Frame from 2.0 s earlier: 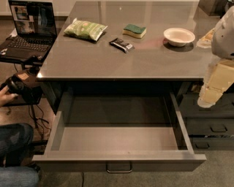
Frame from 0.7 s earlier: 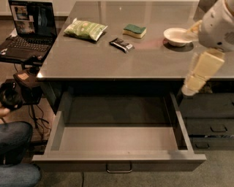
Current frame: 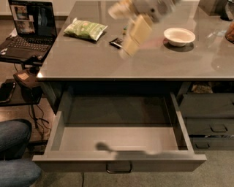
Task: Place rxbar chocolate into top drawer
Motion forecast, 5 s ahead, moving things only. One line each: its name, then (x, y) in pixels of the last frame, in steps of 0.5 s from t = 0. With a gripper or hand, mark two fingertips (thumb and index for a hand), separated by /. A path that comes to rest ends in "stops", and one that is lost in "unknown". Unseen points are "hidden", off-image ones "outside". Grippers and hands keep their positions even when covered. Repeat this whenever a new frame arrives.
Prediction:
black VR controller: hidden hidden (13, 145) hidden (7, 117) (13, 140) (15, 160) hidden (7, 134) (1, 139) (2, 138)
robot gripper: (124, 55)/(111, 13) (125, 50)/(124, 9) (126, 46)/(136, 4) (123, 42)/(137, 3) (118, 41)/(132, 1) (111, 38)/(122, 0) (113, 37)/(129, 2) (120, 39)/(139, 3) (120, 39)/(139, 4) (122, 36)/(143, 5) (118, 39)/(138, 9)
human hand: outside outside (3, 149)/(23, 154) outside (2, 122)/(19, 121) (6, 141)/(17, 150) (9, 156)/(15, 169) outside (3, 145)/(12, 142) outside outside

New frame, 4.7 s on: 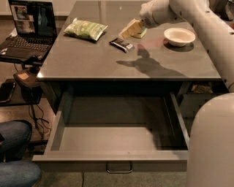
robot gripper: (121, 37)/(142, 5) (116, 40)/(136, 11) (116, 44)/(135, 17) (117, 48)/(136, 24) (118, 51)/(137, 30) (116, 52)/(135, 29) (114, 53)/(134, 29) (115, 52)/(132, 31) (116, 49)/(127, 35) (119, 46)/(125, 36) (122, 42)/(124, 38)

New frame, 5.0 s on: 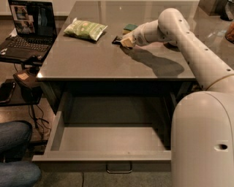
black rxbar chocolate bar: (124, 43) (129, 38) (129, 52) (126, 69) stops
robot gripper: (122, 42)/(124, 38) (128, 35)/(130, 31) (132, 30)/(134, 26) (135, 28)/(136, 24) (134, 27)/(136, 23) (130, 35)/(143, 17) (125, 43)/(150, 10) (123, 49)/(155, 7) (124, 51)/(155, 10) (126, 54)/(156, 13) (121, 57)/(149, 20)

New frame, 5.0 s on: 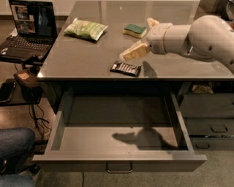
robot gripper: (121, 57)/(149, 20) (119, 61)/(145, 28) (118, 66)/(144, 35) (119, 72)/(145, 42) (119, 75)/(145, 47) (120, 76)/(144, 49) (119, 76)/(142, 51) (120, 74)/(137, 54) (121, 70)/(132, 57) (122, 68)/(129, 59) (121, 70)/(128, 60)

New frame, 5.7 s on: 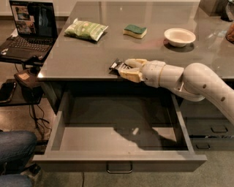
black rxbar chocolate bar: (123, 68) (122, 68) (121, 67) (119, 80) (117, 94) (114, 102) (116, 108) (122, 118) (131, 127) stops
robot gripper: (120, 72)/(126, 62) (119, 72)/(126, 62) (118, 72)/(127, 61) (115, 85)/(124, 74) (112, 98)/(121, 86) (109, 107)/(118, 95) (110, 112)/(119, 101) (117, 121)/(124, 110) (125, 130)/(133, 118) stops

